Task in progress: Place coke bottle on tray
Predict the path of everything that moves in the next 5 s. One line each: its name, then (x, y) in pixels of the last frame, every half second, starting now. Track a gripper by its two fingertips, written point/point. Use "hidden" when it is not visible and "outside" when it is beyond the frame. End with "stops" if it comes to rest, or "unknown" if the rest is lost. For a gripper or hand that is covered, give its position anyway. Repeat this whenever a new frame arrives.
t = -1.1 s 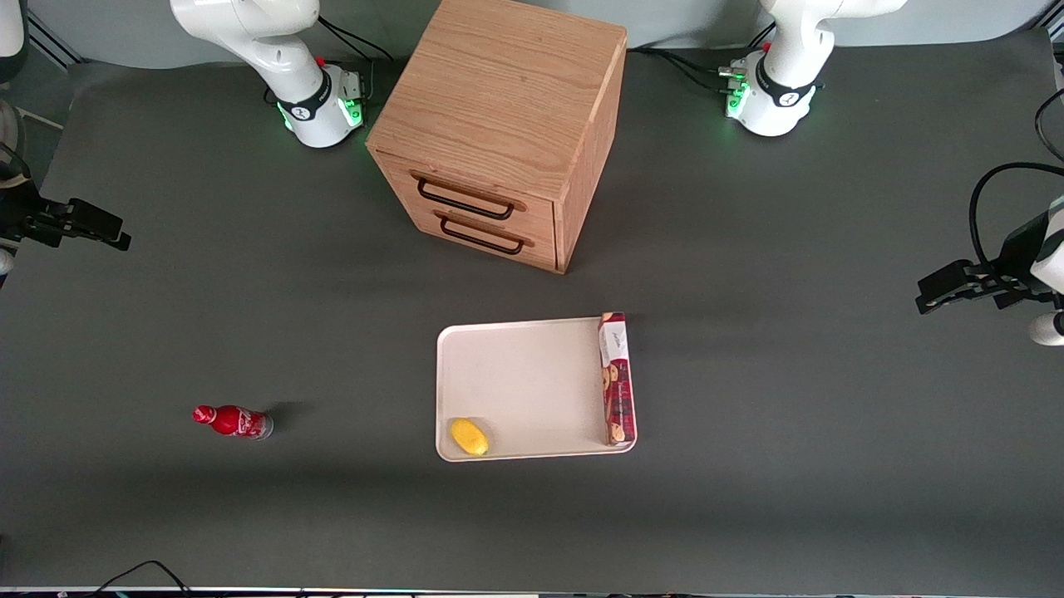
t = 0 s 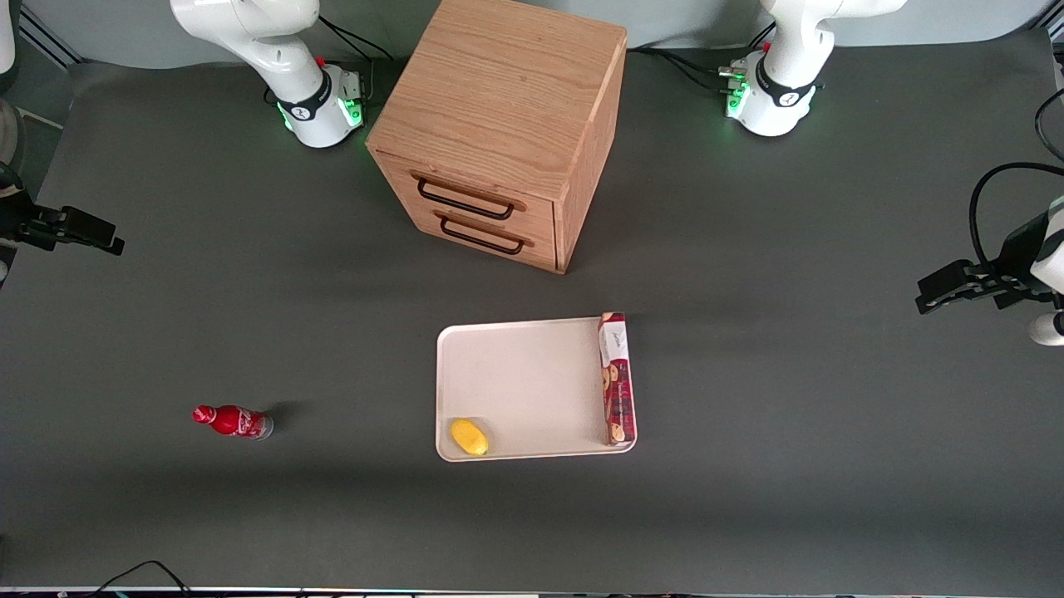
red coke bottle: (234, 422) (234, 422) (234, 422) (234, 422) (234, 422) (234, 422) (234, 422) (234, 422) (235, 422) (224, 416) (195, 401)
gripper: (58, 246)/(120, 250) (58, 247)/(119, 251) (71, 305)/(131, 303) (135, 375)/(189, 368) (168, 409)/(219, 400) (179, 418)/(229, 408) (184, 418)/(233, 407) (186, 416)/(234, 405) (204, 414)/(226, 408) (207, 414)/(223, 409) (179, 403)/(196, 397)

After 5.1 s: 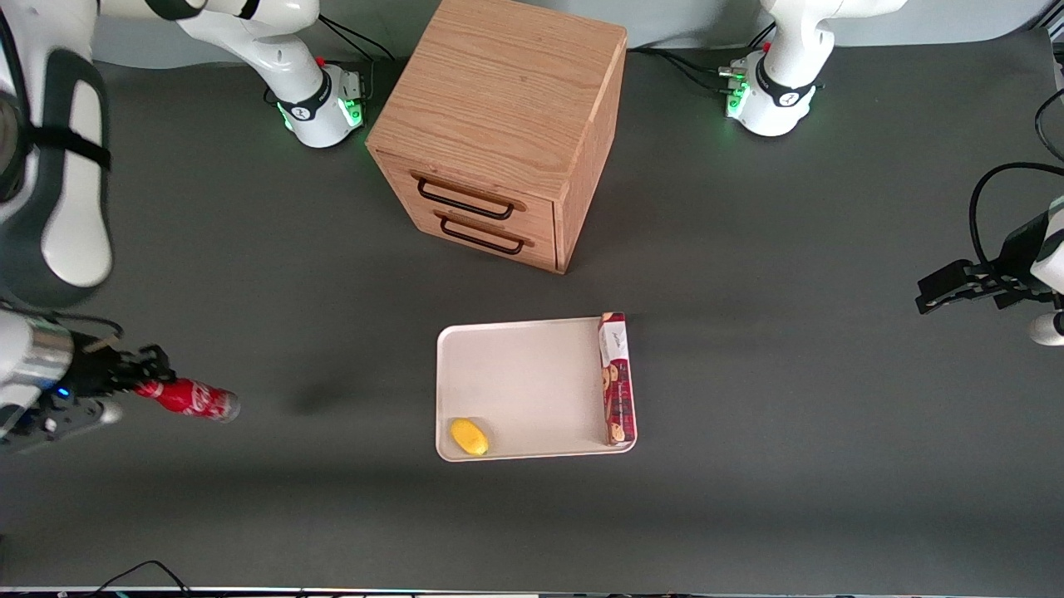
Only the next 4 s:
red coke bottle: (188, 397) (162, 344) (325, 344) (394, 359) (457, 372) stops
gripper: (157, 388)/(175, 381) (113, 327)/(134, 320) (302, 323)/(322, 321) (411, 350)/(430, 351) (445, 354)/(462, 354) (446, 350)/(463, 349) (437, 350)/(469, 350) (424, 351)/(474, 351) (286, 315)/(344, 318)

